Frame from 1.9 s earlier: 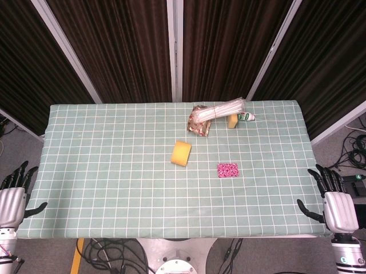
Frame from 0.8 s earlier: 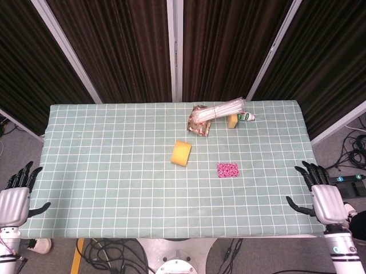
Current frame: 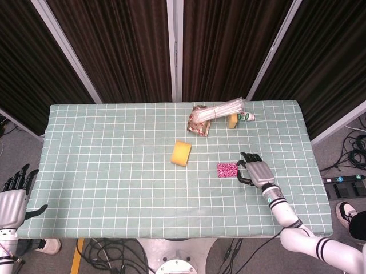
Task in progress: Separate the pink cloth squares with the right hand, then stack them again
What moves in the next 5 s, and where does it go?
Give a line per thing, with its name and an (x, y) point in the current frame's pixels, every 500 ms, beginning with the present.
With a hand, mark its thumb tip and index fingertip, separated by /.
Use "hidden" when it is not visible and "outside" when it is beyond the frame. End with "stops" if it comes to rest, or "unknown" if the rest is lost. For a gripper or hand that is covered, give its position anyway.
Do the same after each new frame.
pink patterned square: (228, 170) (228, 171) (229, 178) (231, 187) stops
pink patterned square: (228, 170) (228, 170) (228, 174) (229, 178) (229, 179) (230, 179) (236, 179) (242, 179) stops
right robot hand: (238, 171)/(237, 164) (230, 172)/(230, 165) (229, 179)/(228, 172) (233, 189)/(231, 181) (227, 187)/(225, 179) (223, 184)/(222, 176) (232, 184)/(231, 176) (242, 186)/(242, 177) (240, 186)/(240, 178) (238, 186)/(237, 178) (237, 186)/(236, 179)

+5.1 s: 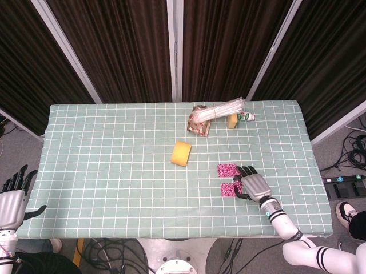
pink patterned square: (245, 179) (250, 179) (254, 178) hidden (254, 178) stops
pink patterned square: (228, 170) (228, 170) (228, 170) (228, 170) (228, 170) (227, 170) (228, 169) (230, 169) (231, 183) (231, 189) (231, 190)
right robot hand: (236, 186)/(234, 179) (241, 188)/(240, 180) (244, 185)/(244, 177) (233, 179)/(229, 162) (231, 178)/(226, 162) (230, 177)/(225, 162) (230, 176)/(226, 161) (232, 177)/(228, 161) (234, 191)/(229, 175) (234, 197)/(229, 181) (234, 197)/(229, 182)

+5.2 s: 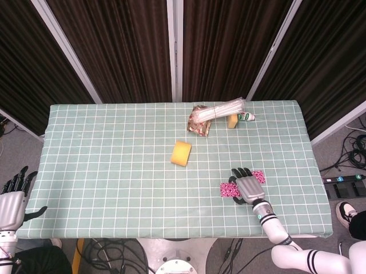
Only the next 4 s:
pink patterned square: (254, 178) (254, 178) (254, 178) (254, 178) (253, 178) (247, 179) (232, 186) (229, 189) (230, 190)
right robot hand: (234, 197)/(229, 182) (242, 187)/(239, 168) (254, 187)/(250, 169) (254, 186)/(252, 170) (253, 186)/(252, 170) (247, 186)/(246, 171) (233, 194)/(230, 178) (230, 196)/(228, 182) (231, 197)/(230, 182)

